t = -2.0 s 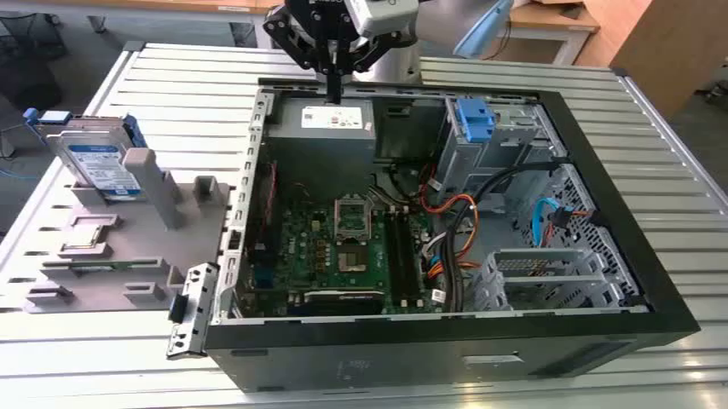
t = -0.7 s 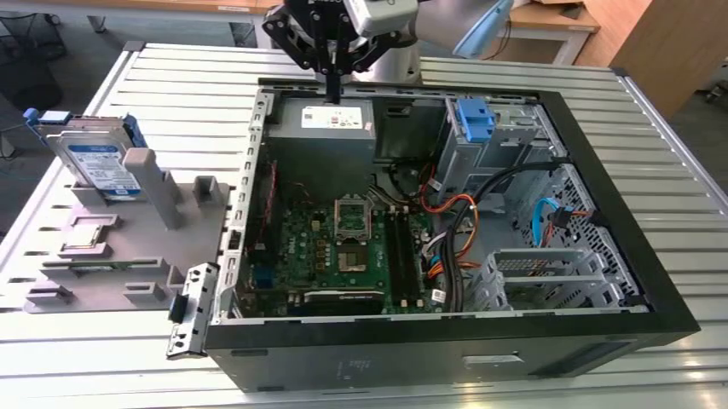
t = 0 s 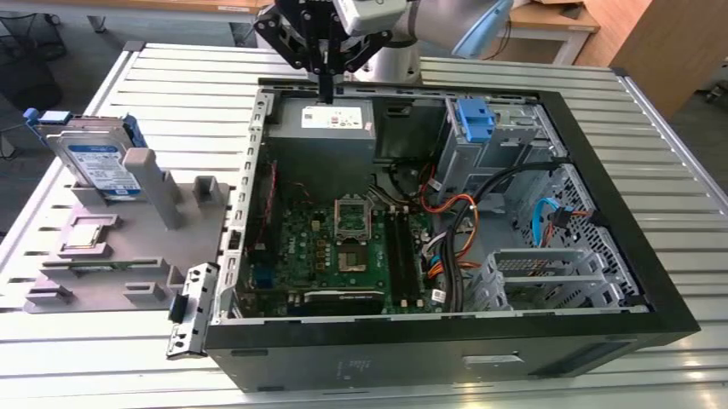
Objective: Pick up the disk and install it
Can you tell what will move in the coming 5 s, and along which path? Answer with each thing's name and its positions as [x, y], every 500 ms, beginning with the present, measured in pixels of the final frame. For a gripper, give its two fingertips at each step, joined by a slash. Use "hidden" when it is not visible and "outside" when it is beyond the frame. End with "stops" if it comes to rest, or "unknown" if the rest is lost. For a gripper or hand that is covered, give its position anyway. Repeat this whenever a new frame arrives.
gripper: [330, 103]/[330, 103] [327, 103]/[326, 103] [326, 103]/[326, 103] [325, 103]/[325, 103] [324, 103]/[324, 103] [324, 103]/[323, 103] [321, 103]/[320, 103] [320, 103]/[319, 103] [317, 103]/[317, 103] [314, 103]/[313, 103] [309, 103]/[309, 103]

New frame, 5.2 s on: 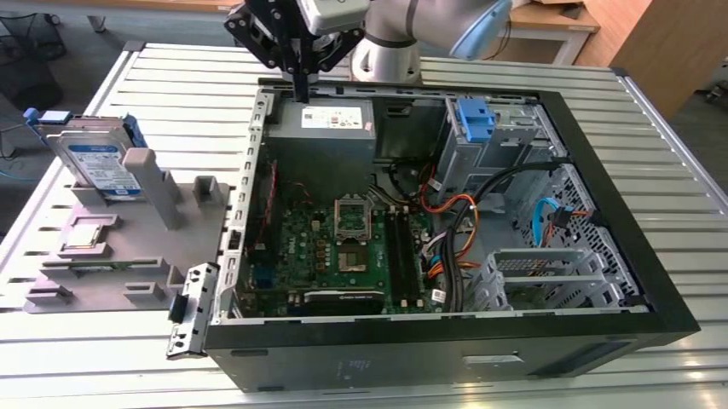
gripper: [306, 103]/[306, 103] [298, 103]/[298, 103] [290, 103]/[290, 103] [282, 104]/[281, 104] [273, 104]/[273, 104] [267, 104]/[266, 104] [261, 104]/[261, 104] [255, 104]/[255, 104] [248, 104]/[247, 104] [243, 105]/[242, 105] [242, 105]/[241, 104]

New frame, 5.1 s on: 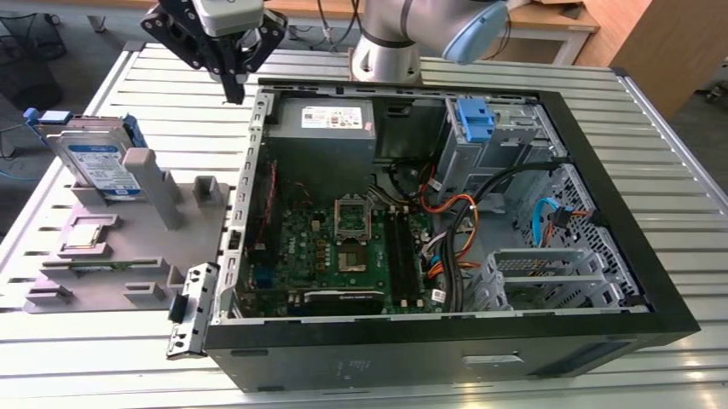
gripper: [242, 105]/[241, 104] [240, 105]/[239, 105] [237, 105]/[236, 105] [234, 105]/[234, 105] [233, 105]/[233, 105] [233, 105]/[233, 105] [231, 105]/[230, 105] [231, 105]/[230, 105] [229, 105]/[228, 105] [224, 105]/[224, 105] [218, 105]/[217, 105]

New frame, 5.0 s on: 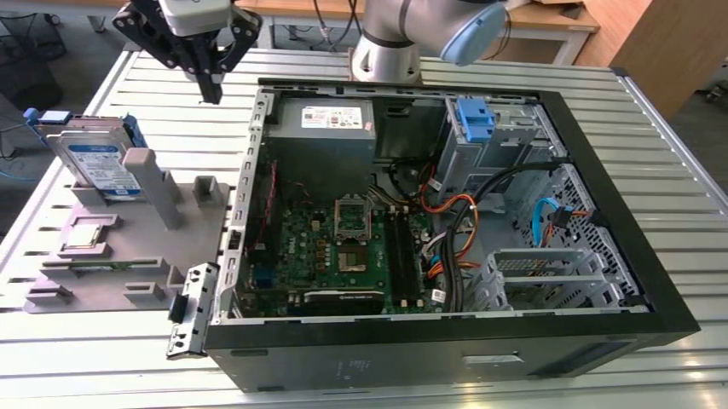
gripper: [218, 105]/[217, 105] [211, 105]/[210, 105] [203, 105]/[203, 105] [196, 105]/[195, 105] [189, 105]/[189, 105] [185, 105]/[184, 105] [181, 105]/[181, 105] [178, 105]/[177, 105] [173, 105]/[172, 105] [168, 105]/[167, 105] [163, 105]/[162, 105]

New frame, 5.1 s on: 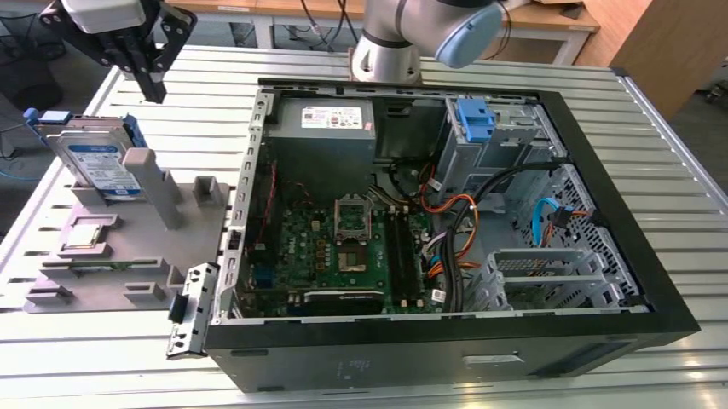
gripper: [162, 105]/[162, 105] [158, 105]/[158, 105] [155, 105]/[155, 105] [155, 105]/[154, 105] [152, 105]/[152, 105] [149, 105]/[149, 105] [149, 105]/[148, 105] [141, 105]/[140, 105] [129, 106]/[129, 106] [121, 106]/[120, 106] [111, 106]/[110, 106]

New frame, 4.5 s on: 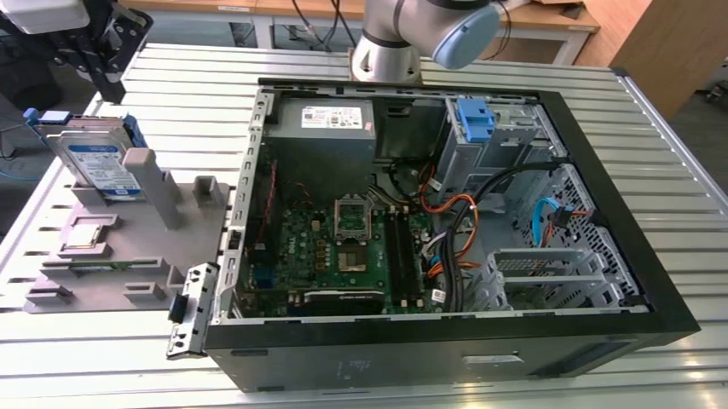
gripper: [121, 106]/[120, 106] [111, 106]/[110, 106] [103, 107]/[102, 107] [97, 108]/[97, 108] [93, 110]/[92, 110] [93, 110]/[92, 110] [94, 112]/[93, 112] [92, 115]/[92, 115] [85, 116]/[84, 116] [78, 117]/[78, 117] [78, 117]/[77, 117]

